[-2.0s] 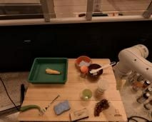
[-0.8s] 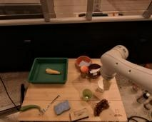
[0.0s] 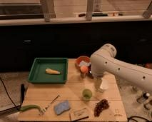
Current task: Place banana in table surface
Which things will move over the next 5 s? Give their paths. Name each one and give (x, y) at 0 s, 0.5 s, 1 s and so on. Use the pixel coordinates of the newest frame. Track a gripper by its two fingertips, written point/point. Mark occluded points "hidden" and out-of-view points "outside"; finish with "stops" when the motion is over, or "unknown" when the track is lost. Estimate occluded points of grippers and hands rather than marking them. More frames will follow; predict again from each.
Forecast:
robot's right gripper: (97, 88)/(92, 71) (91, 86)/(87, 69) (87, 85)/(84, 68) (82, 84)/(79, 67) (77, 83)/(76, 67) (73, 83)/(73, 66) (71, 82)/(71, 66) (67, 81)/(68, 65) (65, 80)/(66, 65) (62, 79)/(64, 65) (60, 76)/(61, 68)

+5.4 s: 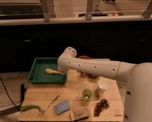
robot's right gripper: (61, 74)/(61, 73) (60, 75)/(60, 74) (60, 77)/(60, 76) (60, 78)/(60, 77) (63, 79)/(63, 78) (65, 79)/(65, 78) (65, 81)/(66, 76) (62, 83)/(65, 69) (59, 81)/(61, 66) (55, 77)/(57, 64) (53, 77)/(55, 63)

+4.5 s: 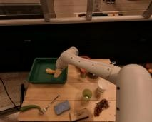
robot's right gripper: (55, 77)/(57, 64) (53, 77)/(55, 63) (53, 77)/(56, 64) (53, 78)/(56, 65) (53, 77)/(55, 69) (54, 74)/(54, 72) (54, 74)/(54, 73) (55, 75)/(55, 74) stops

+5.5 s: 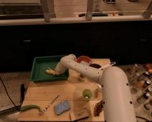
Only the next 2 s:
green plastic tray: (50, 69) (50, 69) (50, 70) (50, 72) (50, 72)
robot's right gripper: (55, 75)/(55, 73) (54, 79)/(56, 70) (54, 80)/(56, 68) stops

